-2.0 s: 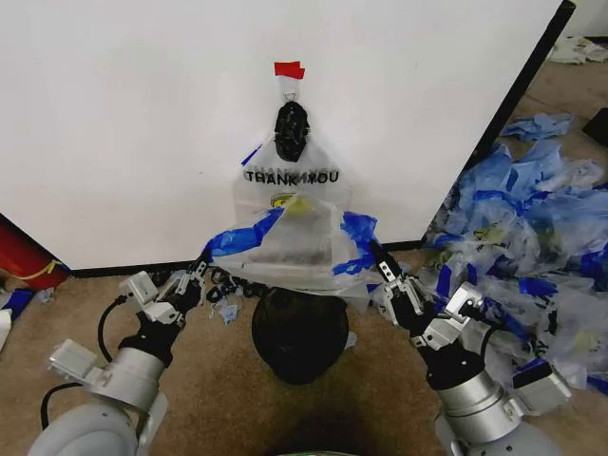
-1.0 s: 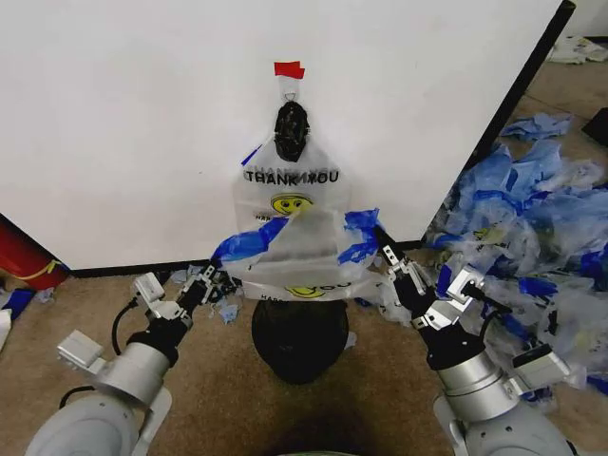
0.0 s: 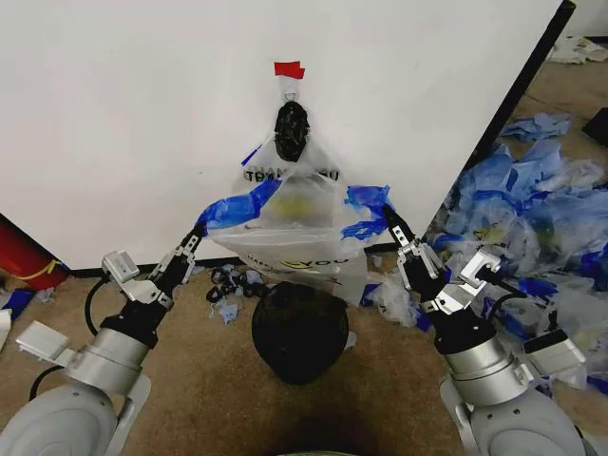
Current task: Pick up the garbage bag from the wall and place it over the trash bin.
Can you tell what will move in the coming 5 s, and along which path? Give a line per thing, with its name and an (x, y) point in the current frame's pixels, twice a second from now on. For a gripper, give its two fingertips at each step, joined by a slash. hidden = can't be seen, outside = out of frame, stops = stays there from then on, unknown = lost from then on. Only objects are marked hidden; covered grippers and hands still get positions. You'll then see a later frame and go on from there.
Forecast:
translucent plastic bag with blue handles: (300, 234) (303, 246) (304, 252) (304, 249) (306, 244) (306, 239) (305, 239) (304, 239) (297, 233) (303, 236) (309, 247)
robot's left gripper: (201, 223)/(201, 223) (208, 242)/(208, 242) (222, 256)/(222, 256) (218, 255)/(218, 255) (216, 232)/(216, 232) (220, 240)/(220, 240) (224, 262)/(224, 262) (221, 253)/(221, 253) (204, 227)/(204, 227) (220, 226)/(220, 226) (233, 249)/(233, 249)
robot's right gripper: (391, 209)/(391, 209) (386, 218)/(386, 218) (376, 218)/(376, 218) (374, 208)/(374, 207) (383, 200)/(383, 200) (388, 194)/(388, 194) (384, 193)/(384, 193) (379, 194)/(379, 194) (370, 192)/(370, 192) (367, 195)/(366, 195) (367, 201)/(367, 201)

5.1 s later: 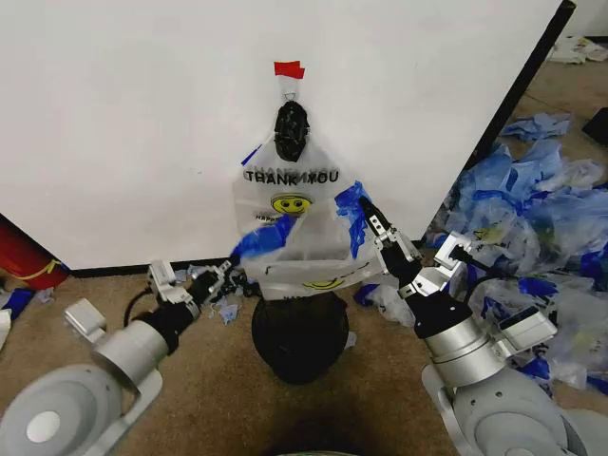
translucent plastic bag with blue handles: (311, 250) (306, 268) (302, 286) (288, 294) (286, 294) (290, 293) (292, 295) (294, 298) (300, 301) (306, 310) (308, 318)
robot's left gripper: (238, 257)/(238, 257) (249, 298)/(249, 297) (245, 287)/(245, 287) (243, 276)/(243, 276) (243, 268)/(243, 268) (245, 269)/(245, 268) (245, 269)/(245, 269) (247, 275)/(247, 275) (246, 288)/(246, 288) (248, 303)/(248, 303) (247, 319)/(247, 319)
robot's right gripper: (367, 201)/(367, 201) (337, 228)/(337, 228) (305, 250)/(305, 250) (272, 266)/(272, 266) (263, 275)/(262, 275) (270, 276)/(269, 276) (282, 287)/(282, 287) (315, 278)/(314, 278) (349, 286)/(349, 286) (370, 309)/(370, 310) (376, 333)/(376, 333)

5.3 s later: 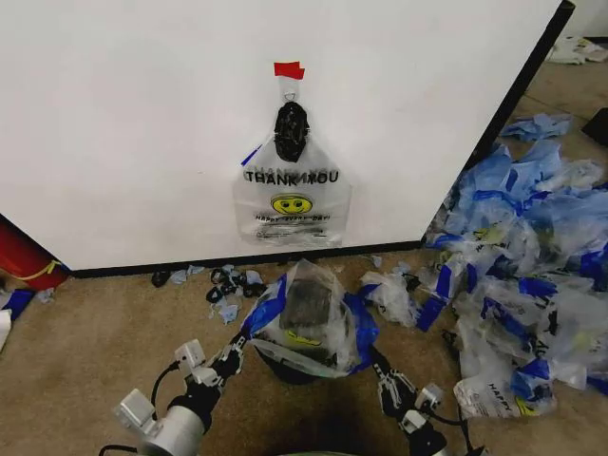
translucent plastic bag with blue handles: (309, 323) (307, 328) (304, 331) (302, 332) (300, 330) (296, 315) (292, 319) (288, 324) (286, 329) (283, 335) (282, 335)
robot's left gripper: (247, 329)/(247, 329) (243, 346)/(244, 346) (241, 354)/(241, 354) (239, 365)/(239, 365) (237, 366)/(237, 366) (224, 335)/(224, 335) (220, 343)/(220, 343) (215, 345)/(215, 345) (216, 348)/(216, 348) (213, 349)/(213, 349) (211, 343)/(217, 340)
robot's right gripper: (372, 348)/(372, 348) (370, 370)/(370, 370) (371, 369)/(371, 369) (370, 372)/(370, 372) (368, 362)/(368, 362) (366, 352)/(366, 352) (365, 353)/(365, 353) (368, 356)/(368, 356) (368, 355)/(368, 356) (365, 351)/(364, 351) (364, 350)/(363, 350)

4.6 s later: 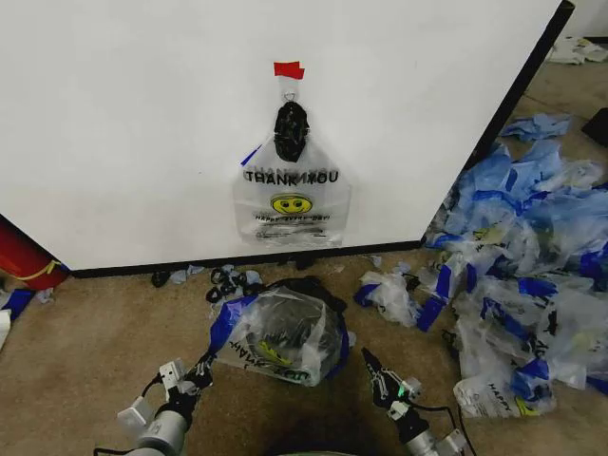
robot's left gripper: (212, 349)/(212, 349) (212, 344)/(221, 339) (196, 348)/(223, 337) (196, 312)/(229, 306) (213, 261)/(243, 263) (242, 246)/(269, 248) (258, 263)/(283, 271) (277, 266)/(300, 280) (264, 273)/(287, 287) (255, 286)/(278, 299) (254, 293)/(275, 304)
robot's right gripper: (365, 351)/(365, 351) (363, 349)/(363, 349) (363, 349)/(363, 349) (366, 349)/(366, 349) (350, 320)/(349, 320) (352, 312)/(352, 312) (359, 303)/(359, 303) (369, 305)/(369, 305) stops

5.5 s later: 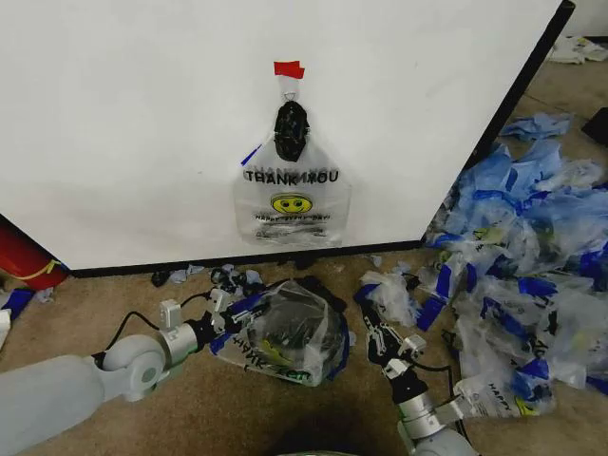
translucent plastic bag with blue handles: (282, 333) (275, 330) (267, 326) (258, 320) (267, 318) (266, 319) (270, 319) (276, 319) (276, 320) stops
black mesh trash bin: (299, 330) (289, 326) (280, 324) (272, 323) (279, 319) (277, 316) (281, 314) (286, 313) stops
robot's left gripper: (260, 300)/(268, 304) (257, 295)/(258, 295) (233, 299)/(234, 299) (223, 303)/(223, 303) (226, 306)/(227, 305) (227, 314)/(228, 313) (235, 309)/(236, 308) (237, 313)/(245, 306) (229, 317)/(252, 300) (218, 311)/(246, 294) (212, 295)/(243, 284)
robot's right gripper: (363, 303)/(363, 303) (360, 302)/(360, 302) (357, 299)/(357, 299) (352, 296)/(352, 296) (353, 294)/(353, 294) (352, 293)/(352, 293) (351, 295)/(351, 295) (351, 296)/(351, 296) (351, 297)/(351, 297) (356, 292)/(356, 292) (358, 289)/(358, 289)

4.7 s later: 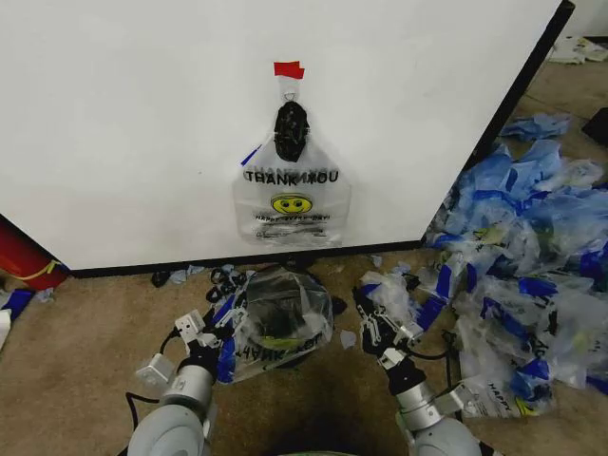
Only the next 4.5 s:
translucent plastic bag with blue handles: (274, 323) (273, 324) (273, 324) (273, 324) (273, 324) (273, 324) (265, 339) (275, 362) (292, 343) (294, 340)
black mesh trash bin: (287, 314) (287, 314) (287, 314) (287, 314) (287, 314) (287, 314) (274, 322) (272, 335) (289, 323) (290, 319)
robot's left gripper: (216, 309)/(244, 293) (208, 283)/(241, 276) (207, 286)/(240, 279) (207, 290)/(240, 282) (207, 296)/(239, 289) (207, 297)/(239, 290) (207, 299)/(238, 291) (208, 299)/(239, 292) (222, 287)/(253, 280) (240, 302)/(269, 298)
robot's right gripper: (356, 291)/(356, 291) (359, 279)/(359, 279) (346, 305)/(333, 301) (346, 330)/(315, 317) (328, 349)/(295, 334) (319, 344)/(292, 331) (306, 340)/(297, 336) (312, 335)/(312, 335) (327, 316)/(327, 316) (331, 309)/(331, 309)

